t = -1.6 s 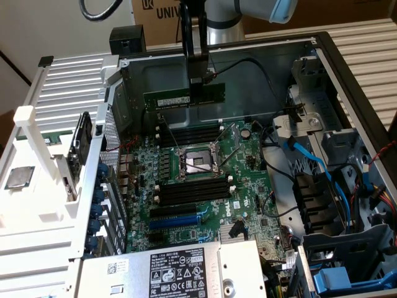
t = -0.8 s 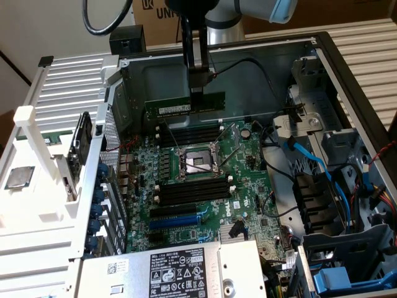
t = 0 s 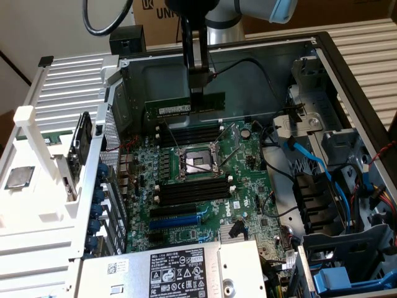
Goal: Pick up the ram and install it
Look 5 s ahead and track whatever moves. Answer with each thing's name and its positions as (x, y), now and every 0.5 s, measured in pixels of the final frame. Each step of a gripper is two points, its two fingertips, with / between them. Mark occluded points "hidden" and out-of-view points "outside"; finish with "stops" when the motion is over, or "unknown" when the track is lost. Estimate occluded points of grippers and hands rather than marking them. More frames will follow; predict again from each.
green RAM stick: (185, 106) (186, 109) (186, 112) (187, 116) (188, 121) (189, 125) (189, 128) (190, 131) (191, 135) stops
black robot gripper: (197, 109)/(196, 104) (197, 112)/(196, 107) (197, 115)/(197, 110) (198, 119)/(198, 114) (199, 124)/(198, 119) (200, 128)/(199, 123) (201, 131)/(200, 126) (202, 134)/(201, 129) (202, 137)/(202, 132) stops

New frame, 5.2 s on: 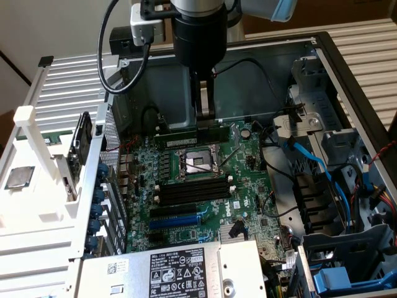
green RAM stick: (192, 138) (192, 140) (193, 144) (193, 149) (193, 154) (193, 159) (193, 164) (193, 169) (193, 172) (194, 174) (194, 175)
black robot gripper: (203, 140)/(203, 135) (203, 142)/(203, 137) (204, 146)/(203, 141) (204, 150)/(204, 145) (205, 155)/(204, 150) (205, 161)/(204, 156) (204, 166)/(204, 161) (204, 171)/(203, 166) (204, 173)/(203, 169) (204, 176)/(204, 171) (205, 177)/(204, 172)

